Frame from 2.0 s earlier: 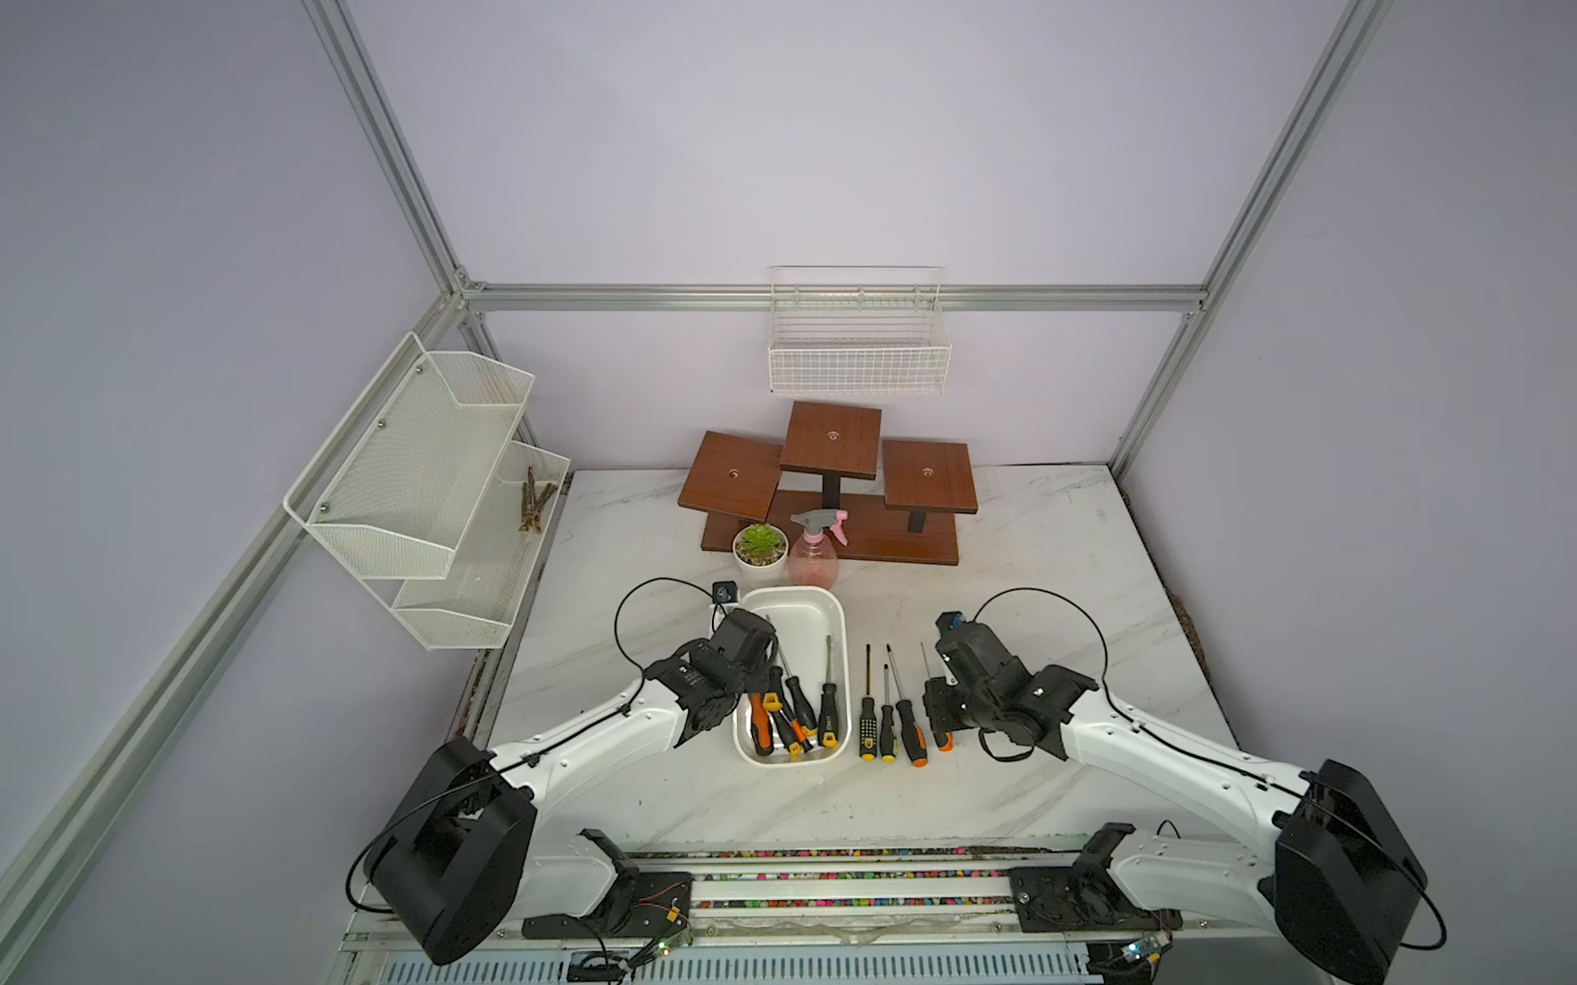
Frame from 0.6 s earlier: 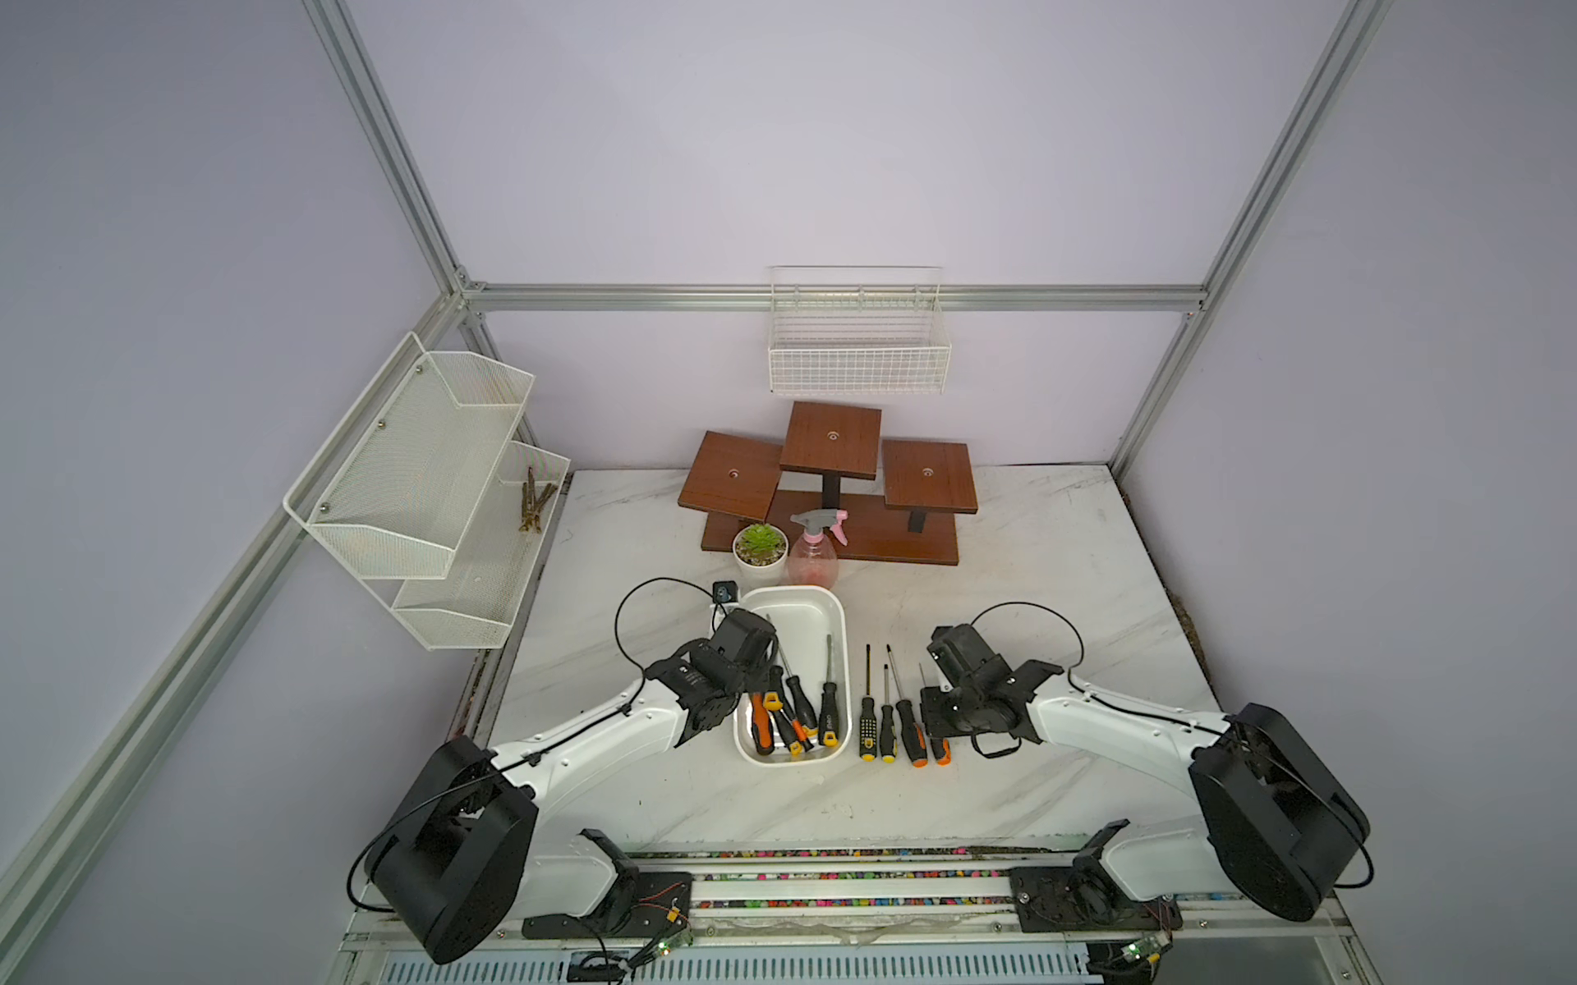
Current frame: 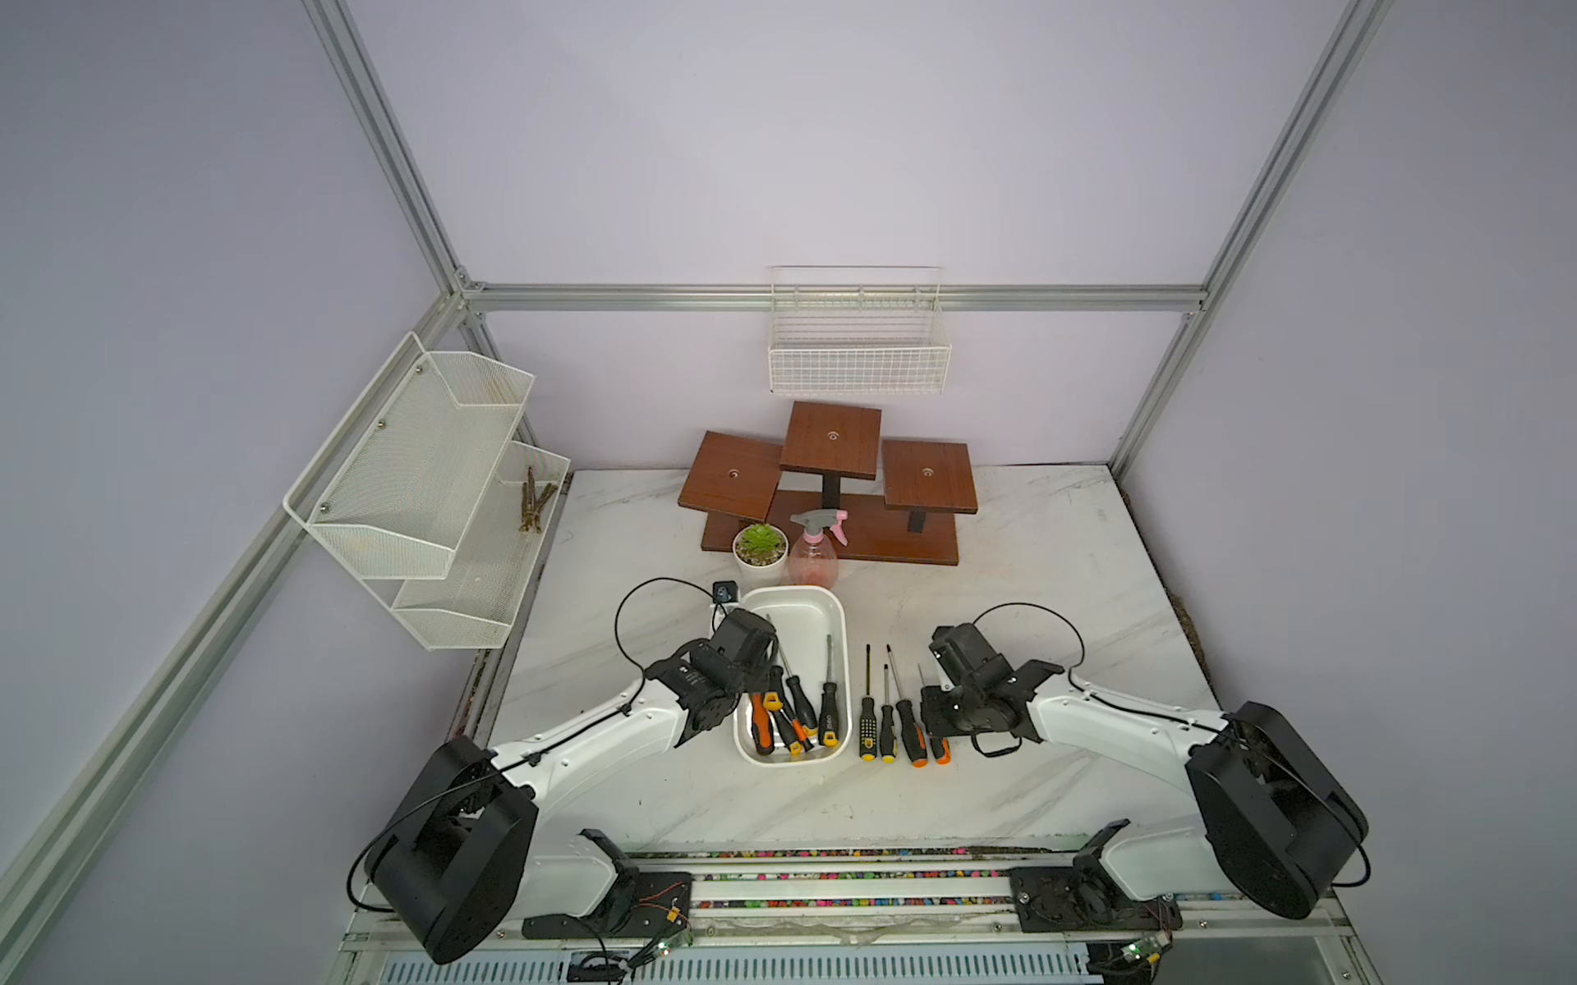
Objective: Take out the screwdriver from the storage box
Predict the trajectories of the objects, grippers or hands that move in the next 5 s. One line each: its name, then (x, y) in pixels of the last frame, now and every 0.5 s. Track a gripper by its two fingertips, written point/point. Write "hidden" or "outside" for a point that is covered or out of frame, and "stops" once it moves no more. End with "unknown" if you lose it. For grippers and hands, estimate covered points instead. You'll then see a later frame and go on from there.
robot's right gripper: (924, 716)/(935, 716) (921, 715)/(936, 714) (919, 706)/(936, 706) (902, 681)/(922, 680) (836, 696)/(857, 692) (806, 698)/(827, 693) (811, 697)/(832, 690) (813, 687)/(834, 677) (811, 693)/(830, 684) stops

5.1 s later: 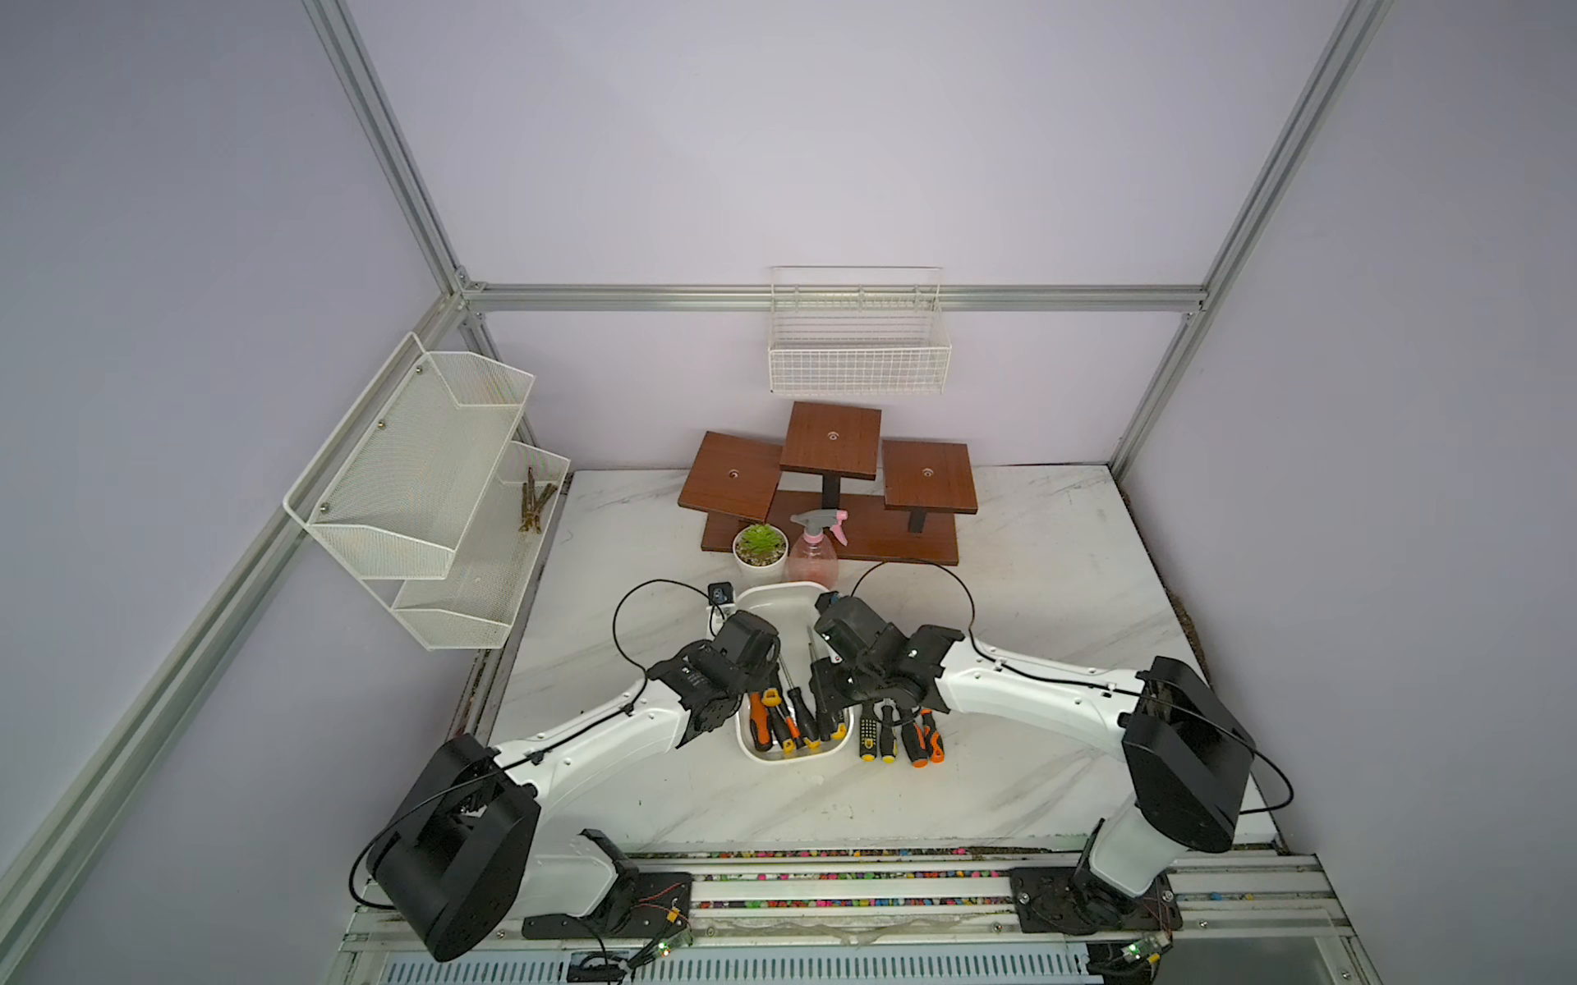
black screwdriver with yellow cap: (825, 689) (862, 685) (901, 684) (941, 682) (957, 688) (956, 698) (951, 707) stops
robot's right gripper: (812, 686)/(824, 683) (838, 679)/(850, 675) (888, 671)/(901, 668) (928, 671)/(941, 669) (946, 678)/(960, 677) (944, 694)/(957, 693) (940, 702)/(953, 701) stops

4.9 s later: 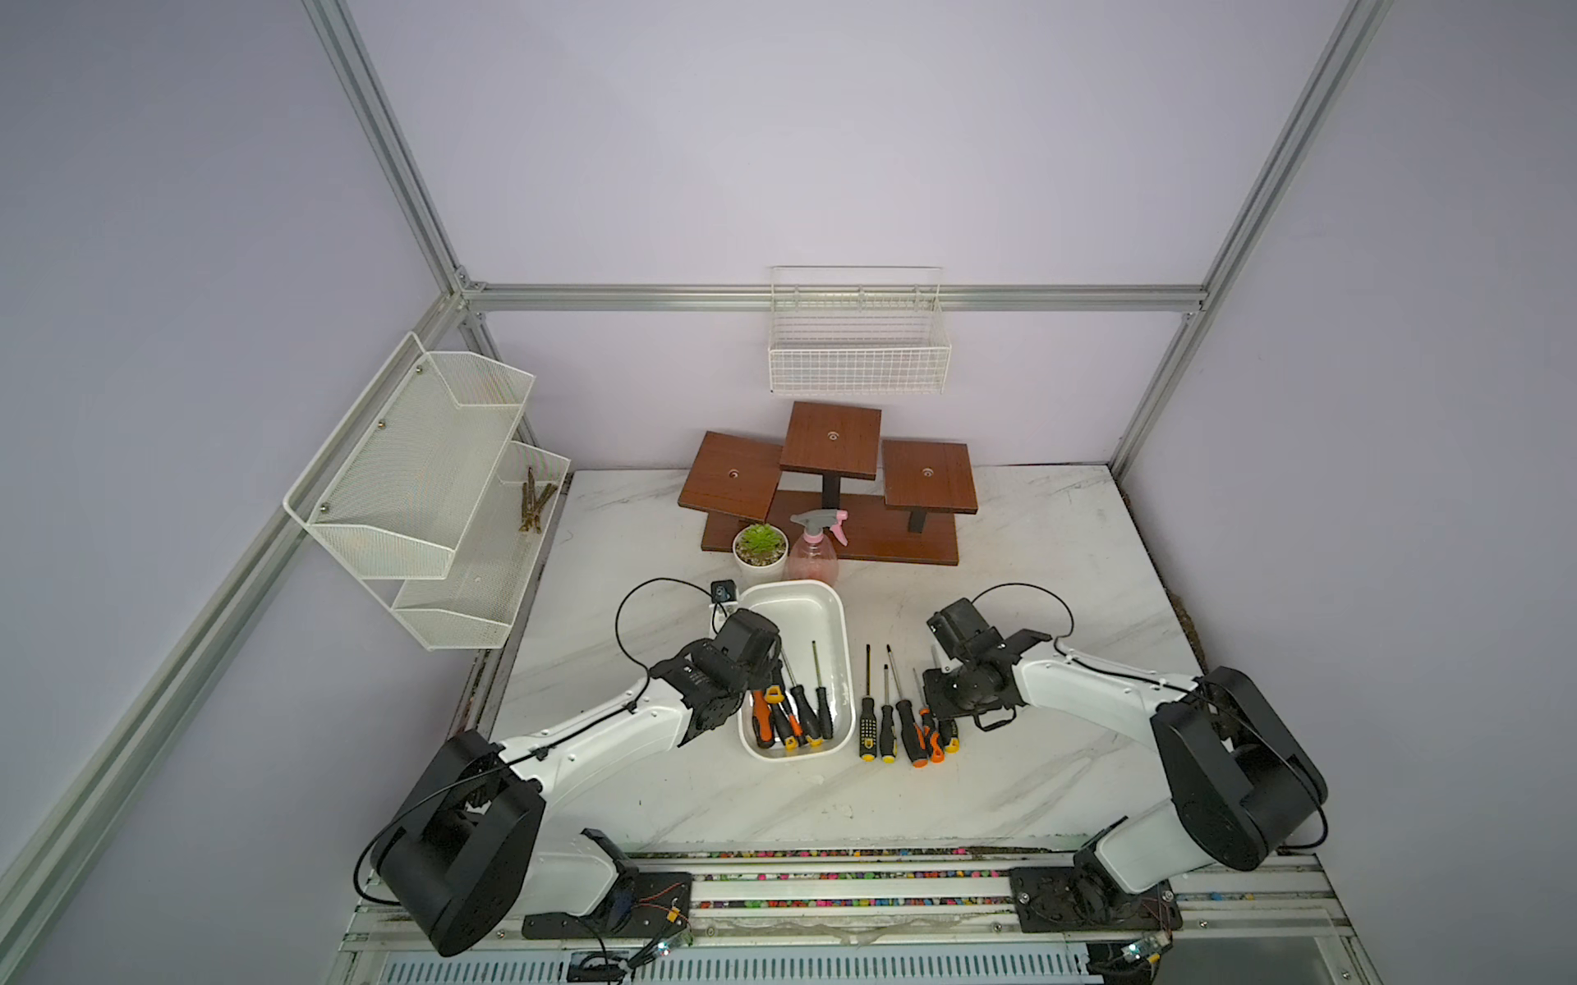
robot's right gripper: (931, 703)/(946, 701) (928, 701)/(947, 699) (927, 688)/(951, 686) (888, 657)/(913, 654) (833, 680)/(860, 673) (803, 689)/(826, 682) (795, 703)/(818, 696) (787, 698)/(809, 691) stops

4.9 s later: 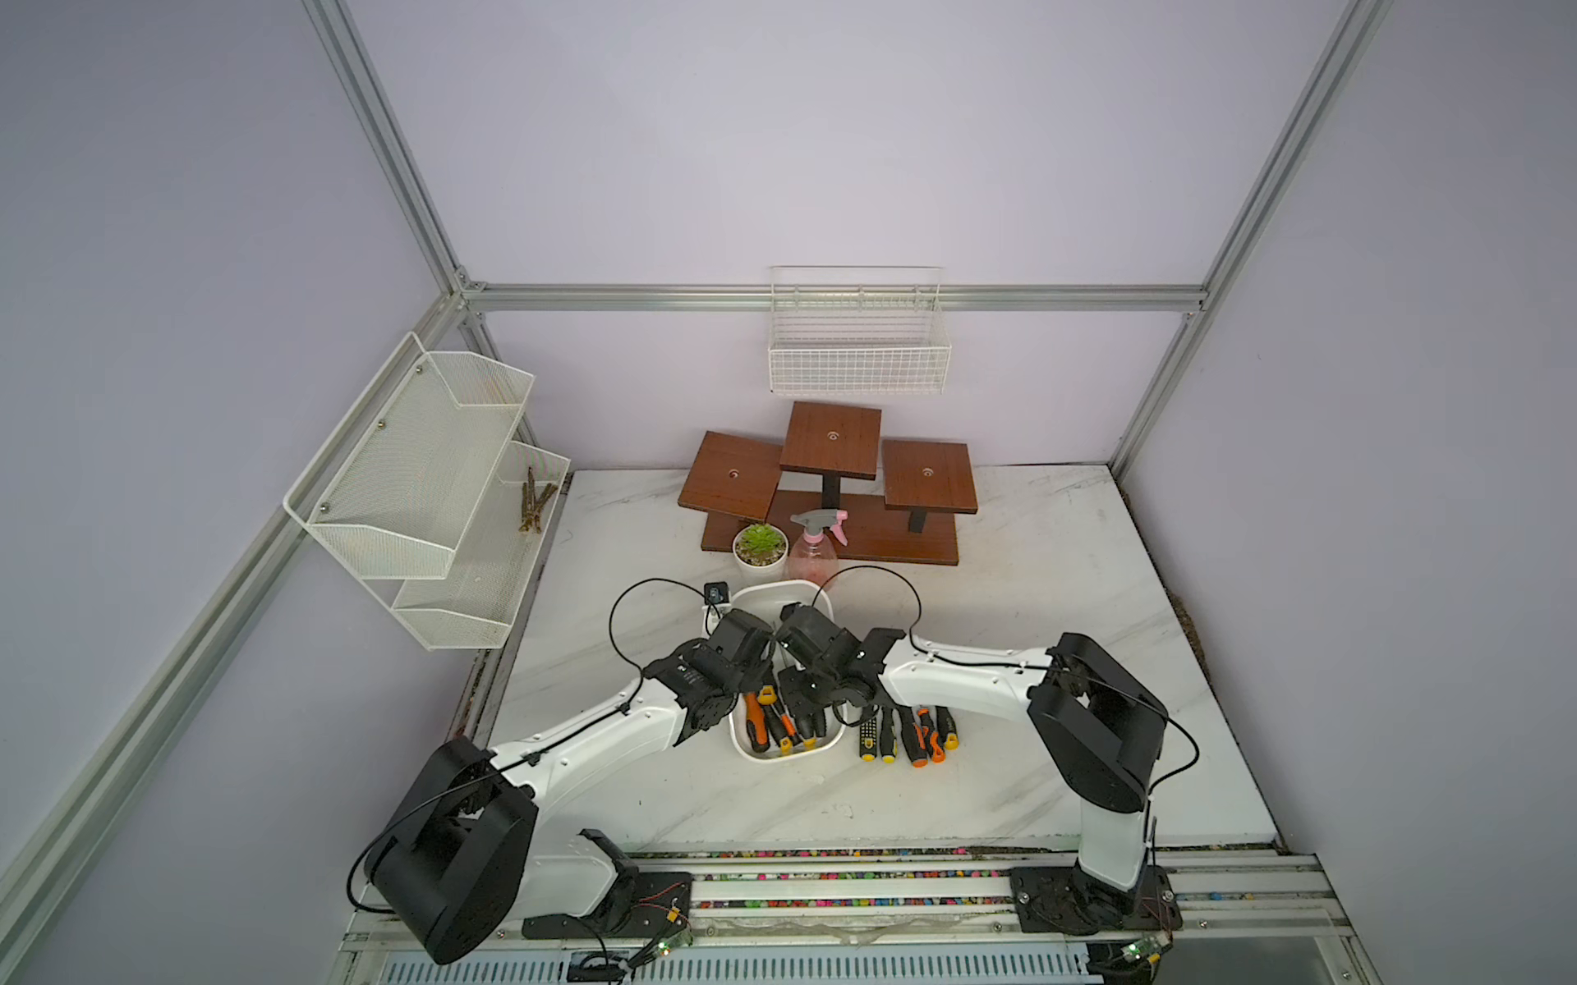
long black screwdriver with yellow cap: (798, 697) (803, 692) (805, 680) (833, 672) (907, 677) (946, 672) (960, 677) (964, 682) (965, 692) stops
robot's right gripper: (785, 694)/(797, 690) (787, 696)/(798, 692) (788, 685)/(799, 681) (820, 677)/(831, 673) (895, 679)/(907, 677) (937, 675)/(950, 674) (953, 676)/(966, 675) (958, 678)/(971, 677) (957, 689)/(970, 688) stops

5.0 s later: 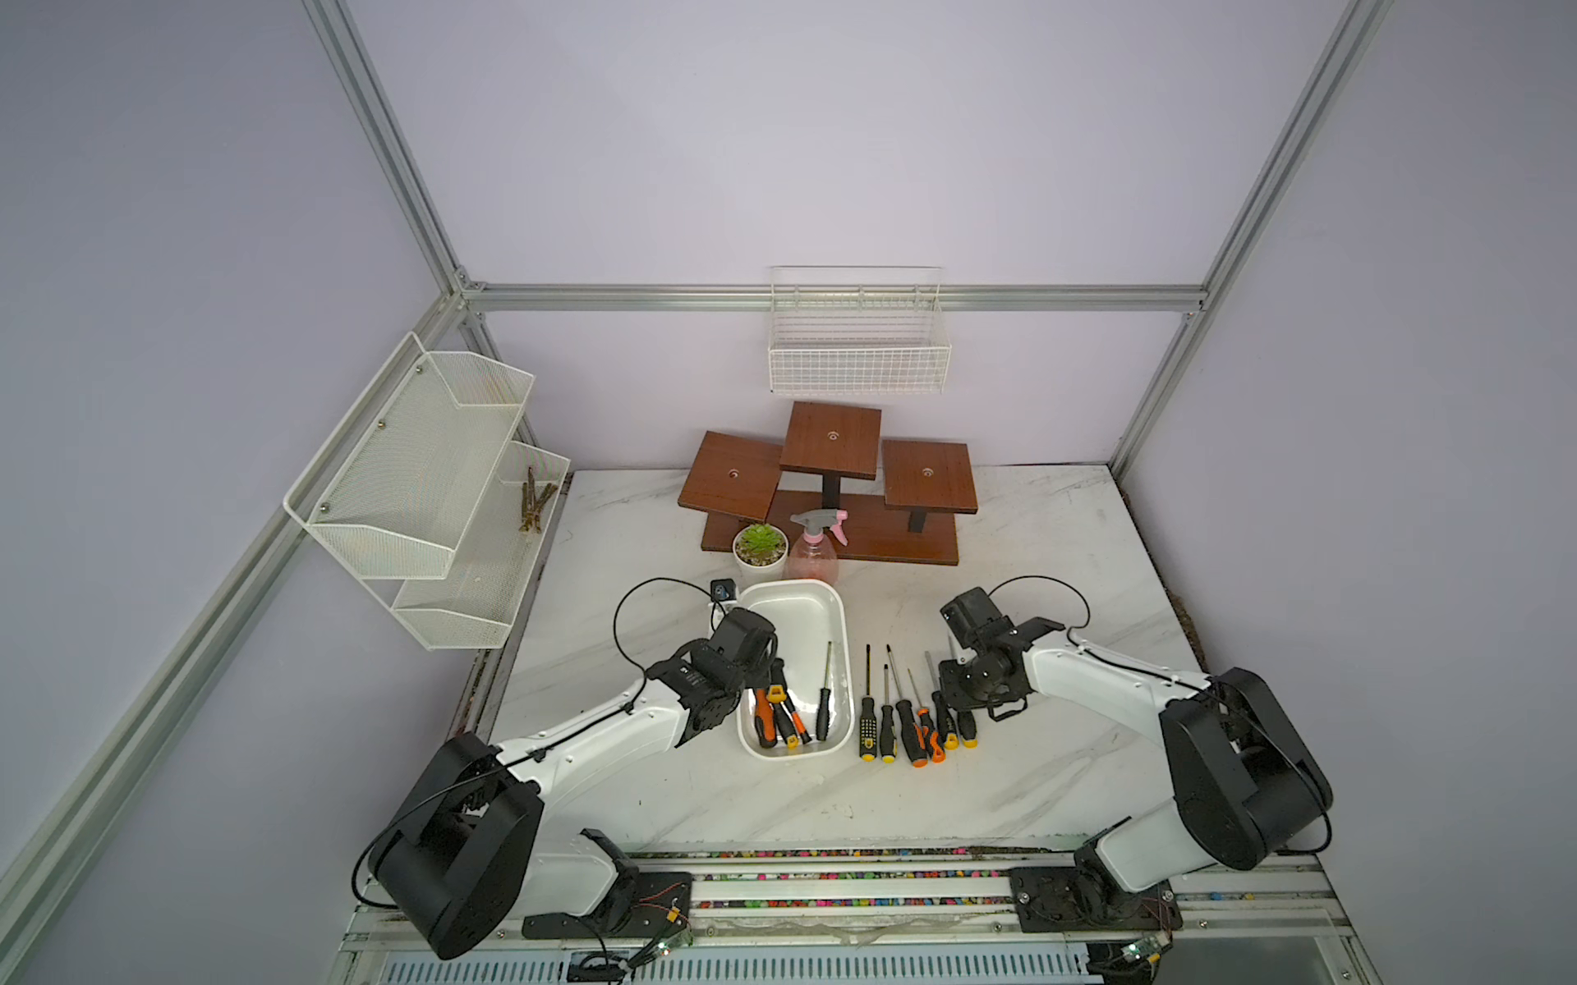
robot's right gripper: (952, 695)/(965, 694) (951, 698)/(963, 697) (947, 698)/(966, 696) (946, 689)/(967, 688) (925, 653)/(947, 653) (824, 674)/(845, 672) (776, 674)/(797, 675) (761, 664)/(782, 665) stops

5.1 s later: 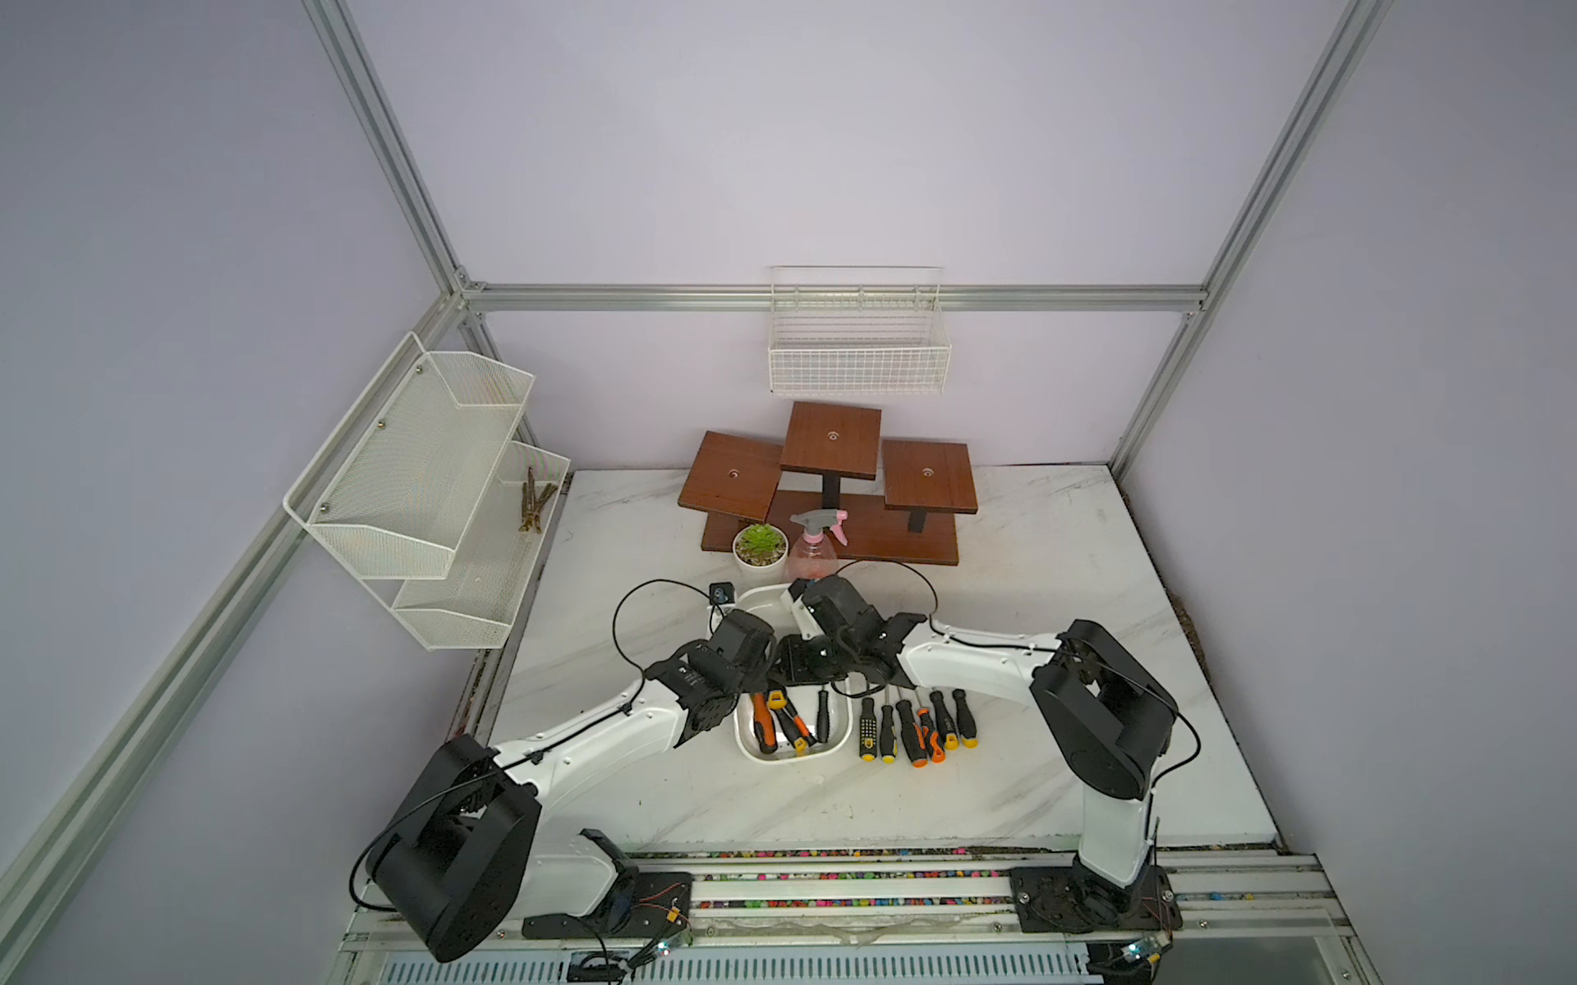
stubby black and yellow screwdriver: (776, 677) (788, 667) (859, 671) (915, 673) (963, 675) (974, 678) (976, 684) (979, 690) (981, 696) stops
robot's right gripper: (765, 670)/(777, 670) (777, 660)/(789, 660) (833, 646)/(846, 644) (929, 666)/(944, 664) (962, 670)/(977, 669) (970, 673)/(985, 671) (976, 677)/(991, 676) (976, 687)/(991, 685) (975, 694)/(990, 692) stops

